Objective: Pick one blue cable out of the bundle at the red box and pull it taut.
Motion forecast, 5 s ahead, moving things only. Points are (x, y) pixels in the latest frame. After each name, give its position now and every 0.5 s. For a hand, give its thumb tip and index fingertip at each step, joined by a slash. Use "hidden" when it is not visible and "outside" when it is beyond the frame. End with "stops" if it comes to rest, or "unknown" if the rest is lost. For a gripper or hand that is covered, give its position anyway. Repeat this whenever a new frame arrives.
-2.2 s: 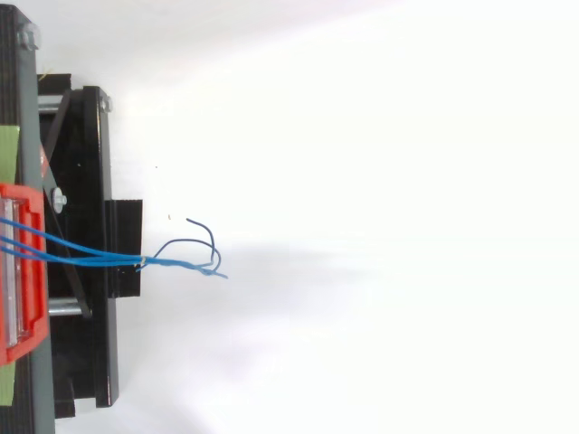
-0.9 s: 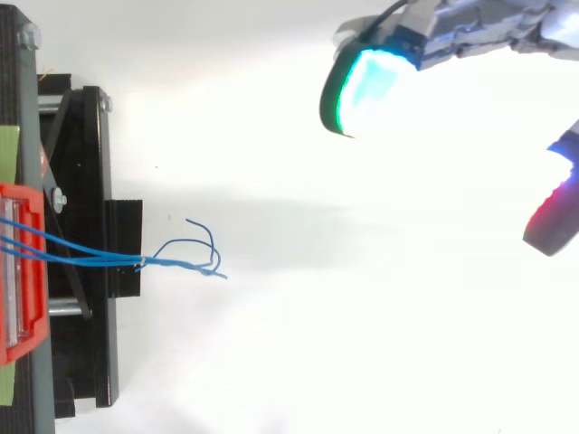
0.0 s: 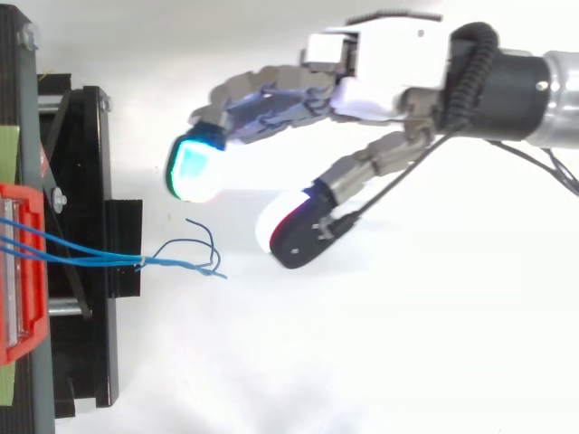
blue cable bundle: (118, 259) (118, 259) (117, 261) (117, 262) (117, 260) (119, 259) (124, 260) (137, 263) (155, 259) (171, 257) (182, 258)
five-fingered robot hand: (268, 246)/(195, 192) (184, 274)/(111, 226) (177, 293)/(130, 248) (173, 301)/(129, 259) (163, 296)/(128, 269) (151, 291)/(124, 277) (146, 292)/(118, 282) (168, 296)/(140, 284) (207, 293)/(182, 280) (243, 292)/(219, 276) (267, 301)/(233, 273)

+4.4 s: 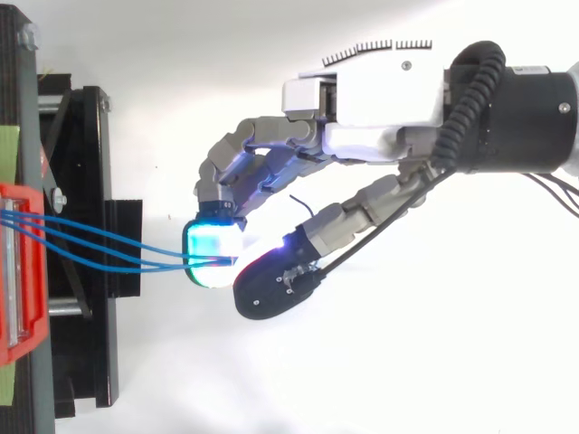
blue cable bundle: (169, 257) (180, 258) (190, 259) (192, 260) (194, 259) (197, 258) (199, 260) (200, 261) (204, 262) (207, 264) (201, 263)
five-fingered robot hand: (238, 290)/(216, 277) (262, 299)/(230, 274) (286, 308)/(244, 270) (268, 291)/(245, 274) (287, 314)/(247, 275) (265, 290)/(251, 276) (270, 299)/(253, 276) (276, 308)/(255, 278) (271, 303)/(256, 278) (266, 297)/(258, 278) (278, 311)/(253, 279)

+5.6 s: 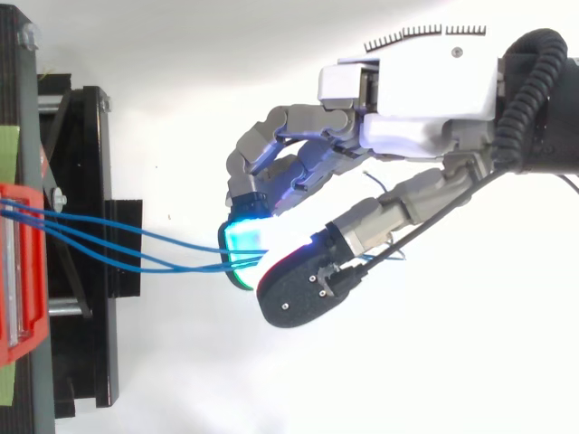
five-fingered robot hand: (260, 293)/(256, 278) (259, 294)/(255, 278) (259, 294)/(255, 278) (259, 295)/(254, 278) (258, 294)/(253, 278) (257, 293)/(253, 278) (256, 292)/(253, 278) (258, 294)/(256, 278) (267, 304)/(250, 280) (261, 301)/(247, 281) (255, 295)/(245, 281)

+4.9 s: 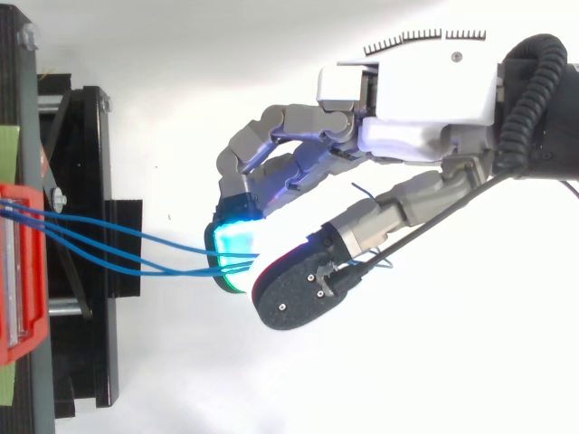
robot's hand: (301, 257) (305, 261) (313, 263) (312, 265) (313, 266) (309, 263) (308, 263) (308, 264) (305, 262) (304, 262) (308, 265)

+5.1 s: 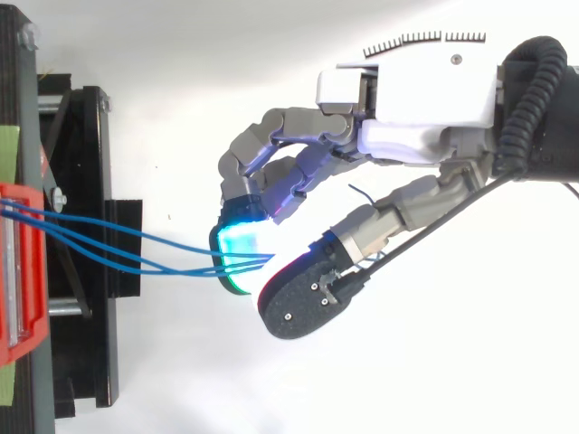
blue cable bundle: (195, 265) (195, 264) (185, 269) (186, 267) (186, 268) (186, 269) (186, 271) (183, 270) (185, 269) (182, 273) (183, 275)
five-fingered robot hand: (260, 304)/(249, 283) (262, 306)/(247, 283) (266, 311)/(239, 283) (254, 297)/(241, 281) (257, 302)/(243, 280) (260, 304)/(241, 281) (263, 307)/(239, 283) (260, 306)/(242, 282) (264, 309)/(245, 281) (279, 327)/(240, 285) (254, 303)/(241, 287)

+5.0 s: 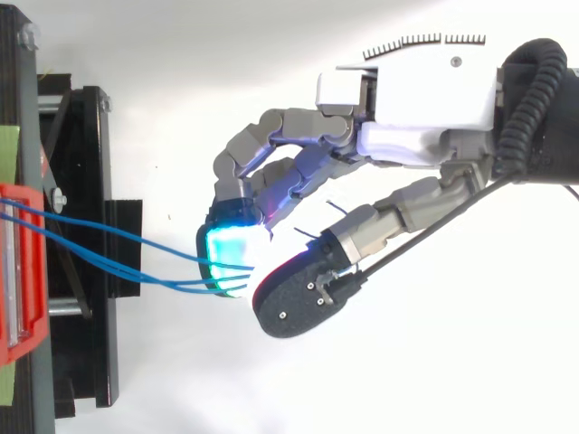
five-fingered robot hand: (254, 303)/(241, 287) (256, 309)/(248, 286) (262, 314)/(247, 285) stops

